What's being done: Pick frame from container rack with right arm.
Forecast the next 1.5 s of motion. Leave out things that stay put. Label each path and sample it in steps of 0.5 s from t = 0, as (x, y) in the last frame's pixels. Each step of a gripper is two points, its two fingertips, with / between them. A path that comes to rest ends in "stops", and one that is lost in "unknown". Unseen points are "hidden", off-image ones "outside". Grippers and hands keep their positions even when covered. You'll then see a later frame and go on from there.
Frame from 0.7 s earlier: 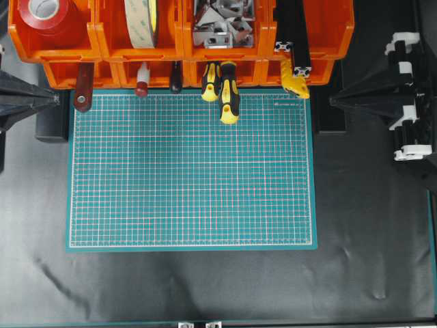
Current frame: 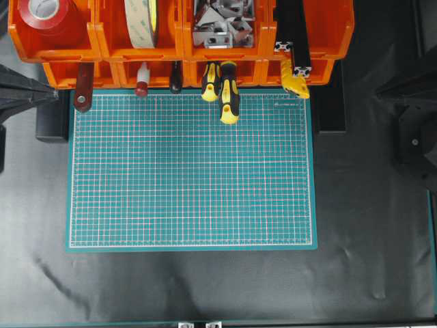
robot's right gripper: (382, 96)/(381, 84) (355, 83)/(355, 72) (359, 73)/(364, 64) (336, 104)/(363, 55)

